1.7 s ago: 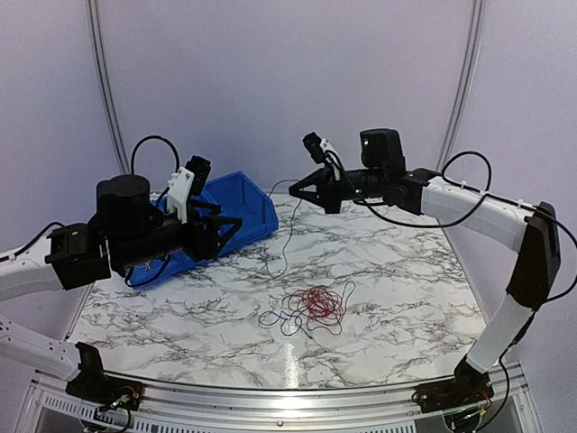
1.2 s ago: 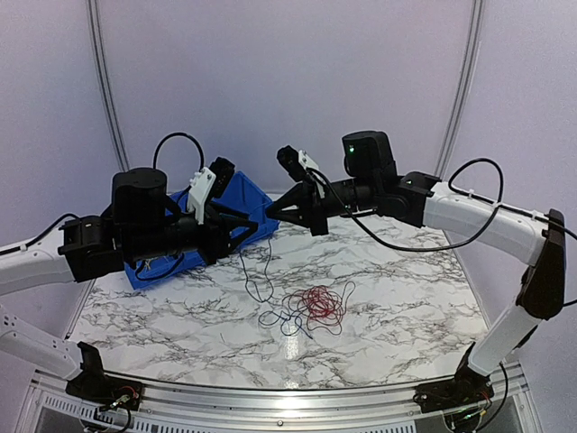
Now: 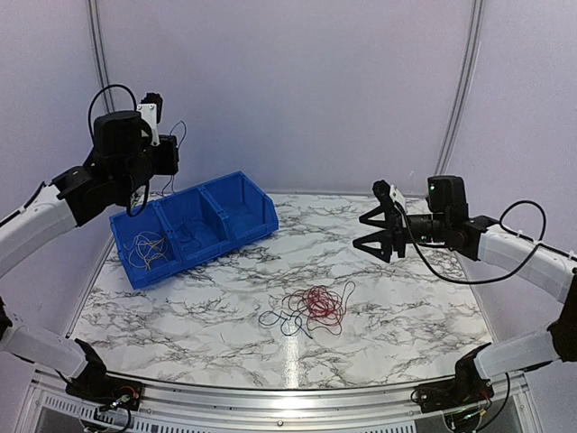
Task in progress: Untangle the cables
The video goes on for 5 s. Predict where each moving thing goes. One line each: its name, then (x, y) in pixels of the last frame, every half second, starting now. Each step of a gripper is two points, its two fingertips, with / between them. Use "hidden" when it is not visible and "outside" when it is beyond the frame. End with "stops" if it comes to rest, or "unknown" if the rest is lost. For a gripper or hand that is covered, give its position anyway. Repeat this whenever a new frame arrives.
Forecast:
blue cable: (175, 169) (181, 196) (187, 222) (188, 233) (188, 235) hidden hidden (188, 235) stops
blue cable: (285, 323) (285, 323) (285, 323) (285, 323) (285, 323) (285, 323) (285, 323) (285, 323) (286, 323) (280, 310) (259, 290)
robot's left gripper: (170, 142)/(170, 142) (170, 173)/(170, 173) (184, 207)/(184, 207) (187, 214)/(195, 213) (200, 187)/(225, 192) (220, 257)/(252, 269) (189, 256)/(227, 258) (235, 286)/(256, 295) (260, 313)/(276, 323) (269, 309)/(269, 309) (238, 285)/(238, 285)
robot's right gripper: (354, 244)/(360, 221) (350, 252)/(357, 229) (349, 259)/(355, 237) (349, 260)/(355, 238) (349, 261)/(354, 238) (335, 280)/(336, 253) (312, 299)/(311, 281) (302, 325)/(301, 316) (302, 319)/(301, 309) (302, 312)/(301, 301) (300, 315)/(299, 300)

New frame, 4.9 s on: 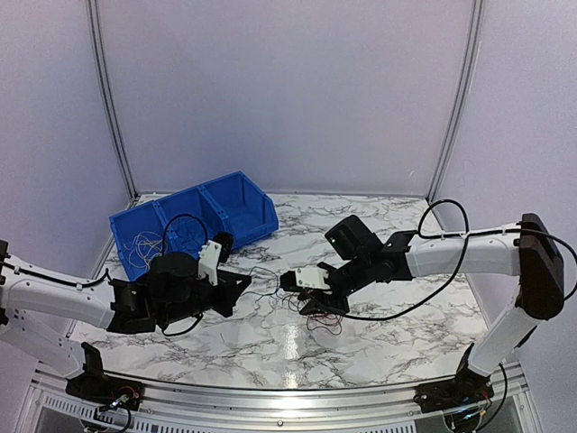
blue cable: (266, 287) (239, 300) (235, 301) (231, 302) (231, 305) (234, 304) (234, 303) (239, 299) (245, 297) stops
robot's left gripper: (249, 279)/(249, 279) (216, 295)/(216, 295) (212, 297)/(212, 297) (205, 296)/(209, 296) (217, 304)/(224, 304) (224, 303)/(234, 303) (226, 304)/(231, 304) (203, 256)/(203, 256) (217, 284)/(229, 287) (232, 305)/(244, 309) (237, 294)/(245, 296)
robot's right gripper: (302, 312)/(300, 299) (289, 322)/(289, 308) (266, 319)/(267, 301) (250, 312)/(251, 311) (251, 311)/(251, 311) (255, 307)/(255, 307) (256, 307)/(256, 307) (264, 300)/(264, 300) stops

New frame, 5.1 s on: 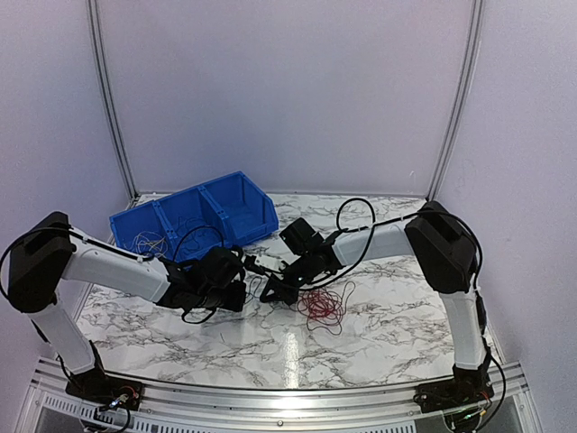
blue cable: (245, 296) (245, 296) (245, 295) (232, 271) (209, 234) (190, 210) (173, 194) (177, 184) (187, 199) (184, 222) (189, 230)
robot's left gripper: (237, 292)/(242, 293) (231, 292)/(239, 293) (232, 293)/(239, 294) (220, 237)/(220, 237) (151, 135)/(151, 135) (120, 92)/(120, 92) (125, 79)/(125, 79) (157, 68)/(157, 68) (150, 90)/(150, 90) (177, 167)/(177, 167) (189, 202)/(189, 202)
robot's right gripper: (263, 301)/(263, 300) (262, 301)/(262, 301) (262, 301)/(262, 301) (262, 301)/(262, 300) (259, 300)/(259, 300) (257, 299)/(257, 299) (256, 301)/(258, 295) (287, 291)/(288, 274) (306, 300)/(306, 281) (310, 302)/(311, 283) (311, 305)/(312, 286)

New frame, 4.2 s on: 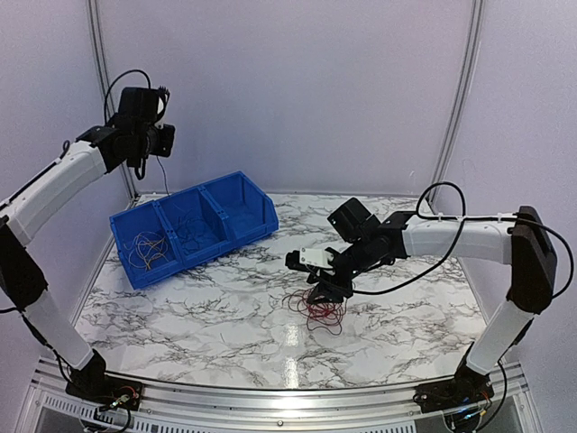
blue cable: (181, 217) (187, 225) (190, 231) (192, 233) (192, 233) (192, 233) (192, 233) (192, 233) (192, 233) hidden hidden
red cable: (318, 305) (318, 305) (318, 305) (318, 305) (318, 305) (318, 305) (318, 305) (318, 305) (313, 302) (273, 269) (278, 270)
red cable bundle: (320, 308) (320, 308) (320, 308) (320, 308) (320, 308) (320, 308) (320, 308) (319, 308) (314, 308) (271, 277) (278, 279)
robot's left gripper: (158, 135)/(158, 135) (187, 188)/(187, 188) (186, 207)/(197, 208) (180, 183)/(198, 184) (270, 229)/(285, 240) (303, 288)/(317, 297) (320, 286)/(328, 289) (319, 276)/(319, 276) (310, 241)/(311, 241) (296, 179)/(296, 179) (294, 179)/(294, 179)
robot's right gripper: (309, 301)/(310, 282) (311, 303)/(311, 284) (311, 307)/(312, 288) (320, 289)/(322, 271) (349, 275)/(353, 259) (336, 285)/(339, 269) (343, 280)/(348, 263) (344, 279)/(348, 262) (333, 284)/(337, 260) (294, 299)/(298, 275) (288, 270)/(289, 262)

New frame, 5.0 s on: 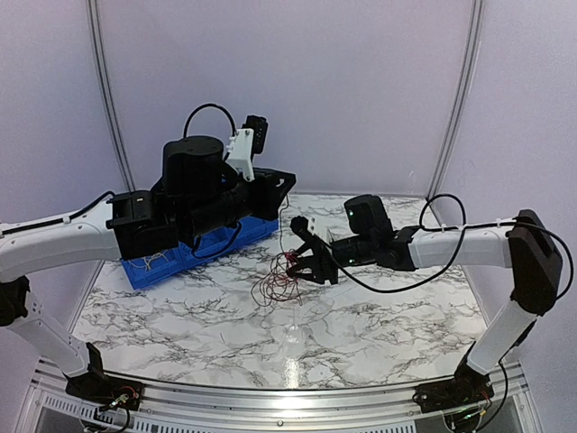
red cable: (279, 271) (275, 250) (271, 229) (286, 254) (288, 284) (307, 281) (307, 281) (307, 281) (306, 283) (297, 284) (277, 259)
red cable bundle: (278, 280) (291, 276) (304, 272) (317, 270) (315, 271) (315, 272) (315, 272) (315, 273) (313, 276) (303, 288) (301, 289)
robot's left gripper: (293, 179)/(294, 179) (269, 106)/(269, 106) (169, 52)/(170, 52) (161, 171)/(161, 171) (178, 291)/(192, 294) (243, 285)/(264, 299) (316, 271)/(334, 288) (316, 280)/(320, 284) (301, 273)/(301, 274) (303, 270)/(303, 270) (260, 210)/(260, 210)
robot's right gripper: (288, 273)/(290, 261) (305, 257)/(305, 257) (330, 267)/(331, 266) (352, 258)/(352, 258) (357, 249)/(358, 248) (355, 242)/(359, 236) (354, 244)/(359, 238) (353, 245)/(358, 238) (336, 272)/(338, 254) (299, 300)/(300, 284) (301, 292)/(301, 289)

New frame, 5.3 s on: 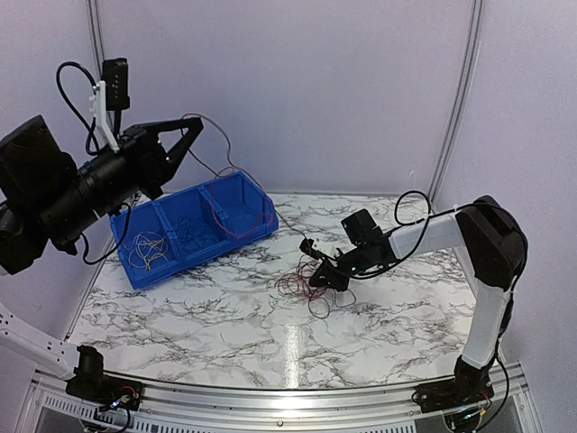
red cable: (241, 194) (181, 157) (196, 176) (240, 215) (233, 293) (221, 318) (221, 319) (221, 319) (223, 321) (226, 326) (227, 325)
red cable bundle: (310, 286) (321, 281) stops
robot's left gripper: (201, 123)/(201, 123) (130, 64)/(130, 64) (195, 105)/(195, 105) (238, 167)/(238, 167) (228, 266)/(228, 266) (206, 294)/(206, 294) (205, 296)/(205, 296) (208, 298)/(208, 298) (209, 300)/(209, 300) (214, 304)/(214, 304) (217, 304)/(217, 304)
robot's right gripper: (311, 284)/(312, 281) (325, 278)/(328, 274) (331, 249)/(338, 233) (352, 263)/(358, 243) (325, 282)/(327, 268) (273, 292)/(276, 278) (248, 303)/(254, 293) (236, 308)/(243, 300) (235, 309)/(237, 306) (227, 310)/(234, 303) (227, 307)/(227, 307)

